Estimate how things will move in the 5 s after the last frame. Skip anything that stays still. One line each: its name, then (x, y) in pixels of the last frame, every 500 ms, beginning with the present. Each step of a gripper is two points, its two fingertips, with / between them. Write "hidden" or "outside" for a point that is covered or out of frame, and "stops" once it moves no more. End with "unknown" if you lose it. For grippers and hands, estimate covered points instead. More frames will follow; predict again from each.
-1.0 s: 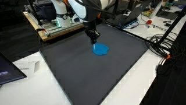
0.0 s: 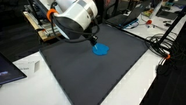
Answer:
thin white stick: (95, 46) (95, 47) (95, 47) (95, 47) (95, 46) (96, 44) (95, 42) (94, 43) (95, 45) (97, 45) (99, 43)
gripper: (93, 44)/(94, 45) (93, 45)/(94, 45) (92, 45)/(94, 46) (92, 46)/(93, 46) (92, 45)/(93, 46) (93, 42)/(94, 43) (93, 40)/(94, 41) (92, 40)/(93, 41) (93, 42)/(94, 43) (95, 42)/(96, 42) (98, 39)/(99, 39)

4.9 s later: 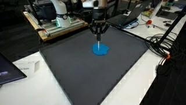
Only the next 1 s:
thin white stick: (99, 44) (102, 39) (103, 32)
gripper: (97, 40)/(99, 40) (101, 35)/(102, 35) (102, 29)/(103, 28)

